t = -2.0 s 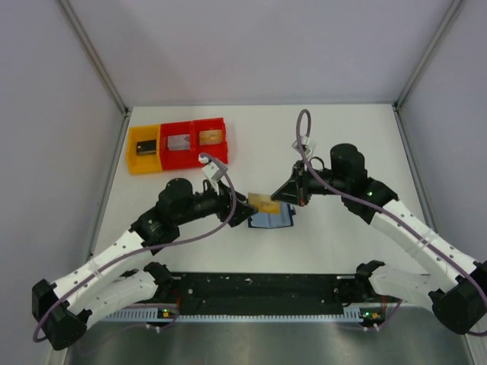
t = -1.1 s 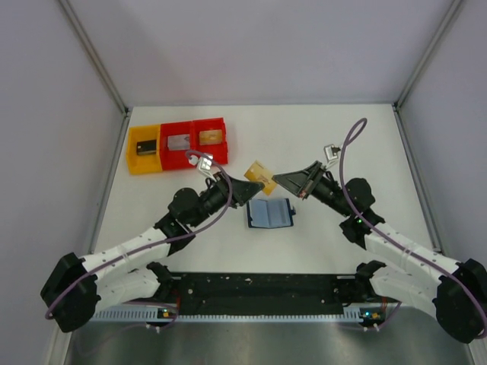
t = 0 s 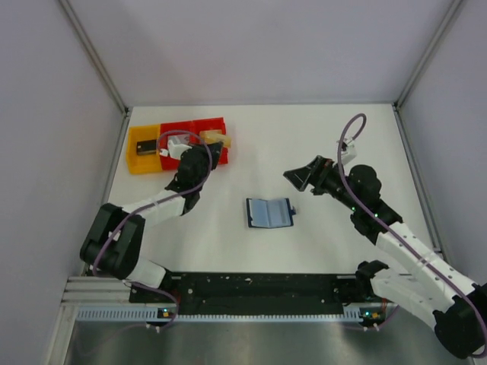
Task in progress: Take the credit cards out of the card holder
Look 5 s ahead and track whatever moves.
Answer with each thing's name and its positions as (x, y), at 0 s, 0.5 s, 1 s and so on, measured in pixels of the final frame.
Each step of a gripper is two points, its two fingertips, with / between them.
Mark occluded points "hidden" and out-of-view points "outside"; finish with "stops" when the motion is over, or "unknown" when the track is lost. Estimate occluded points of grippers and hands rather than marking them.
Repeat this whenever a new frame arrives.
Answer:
gold credit card: (218, 140) (214, 132) (211, 132) (210, 136) stops
robot's left gripper: (220, 143)/(220, 143) (214, 124)/(214, 124) (212, 128)/(212, 128) (213, 130)/(213, 129) (214, 139)/(215, 124) (222, 154)/(227, 141) (259, 188)/(266, 186) (254, 218)/(255, 217) (255, 218)/(255, 218) (253, 223)/(253, 223) (253, 224)/(253, 224)
robot's right gripper: (286, 172)/(301, 173) (294, 176)/(313, 176) (296, 176)/(316, 176) (297, 176)/(317, 176) (296, 178)/(316, 178) (287, 189)/(305, 188) (275, 204)/(286, 203) (276, 208)/(284, 208) (277, 210)/(285, 210) (281, 211)/(288, 211) (283, 213)/(288, 213)

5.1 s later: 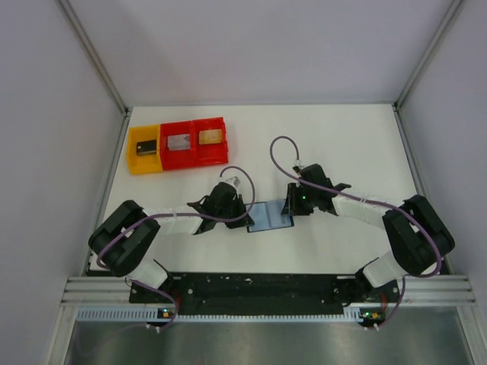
robot's left gripper: (253, 224)/(253, 224) (254, 224)/(254, 224) (254, 224)/(254, 224) (254, 224)/(254, 224) (254, 224)/(254, 224) (254, 224)/(254, 224) (254, 224)/(254, 224) (250, 227)/(250, 227) (239, 226)/(239, 225) (251, 219)/(251, 219) (252, 224)/(252, 224)
robot's right gripper: (282, 213)/(287, 213) (282, 214)/(285, 214) (280, 211)/(285, 211) (280, 212)/(289, 212) (278, 213)/(285, 213) (277, 213)/(283, 213) (263, 212)/(268, 212) (254, 210)/(261, 209) (270, 208)/(278, 207) (273, 211)/(281, 210) (274, 213)/(280, 212)

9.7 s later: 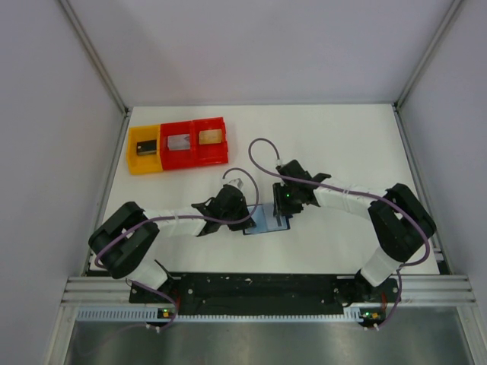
robot's right gripper: (275, 215)/(281, 214) (275, 215)/(282, 214) (274, 215)/(278, 214) (271, 215)/(275, 215) (275, 214)/(280, 213) (276, 215)/(281, 214) (271, 215)/(279, 214) (265, 213)/(271, 212) (261, 214)/(265, 214) (274, 215)/(280, 215) (275, 218)/(281, 218)

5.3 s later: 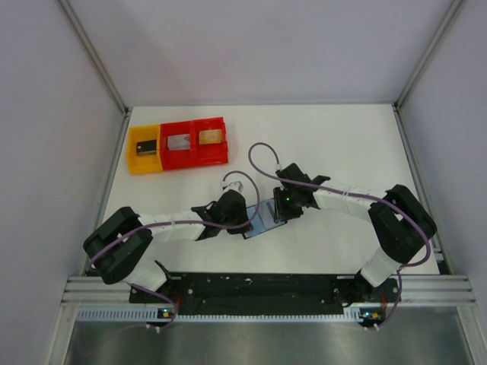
robot's left gripper: (252, 228)/(252, 228) (252, 228)/(252, 228) (252, 228)/(252, 228) (246, 232)/(246, 232) (241, 225)/(241, 225) (242, 223)/(243, 223) (237, 227)/(237, 227) (239, 228)/(239, 228) (238, 228)/(238, 228) (239, 222)/(239, 222) (241, 221)/(241, 221)
robot's right gripper: (275, 220)/(280, 220) (274, 221)/(278, 221) (266, 217)/(270, 216) (260, 219)/(263, 218) (254, 216)/(256, 216) (254, 218)/(263, 215) (248, 229)/(259, 220) (249, 226)/(259, 218) (252, 219)/(252, 219) (250, 219)/(250, 219) (247, 223)/(249, 223)

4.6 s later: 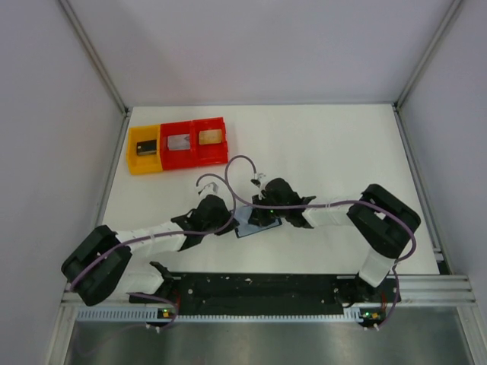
robot's left gripper: (238, 223)/(238, 223) (242, 221)/(242, 221) (257, 213)/(257, 213) (269, 215)/(269, 215) (246, 203)/(246, 203) (241, 223)/(241, 223) (243, 222)/(243, 222) (244, 223)/(244, 223) (242, 225)/(242, 225) (247, 220)/(247, 220) (248, 220)/(248, 220)
robot's right gripper: (249, 221)/(249, 221) (247, 222)/(253, 220) (263, 206)/(272, 203) (269, 207)/(274, 206) (255, 211)/(257, 211) (253, 212)/(254, 212) (254, 216)/(254, 216) (258, 217)/(258, 217) stops

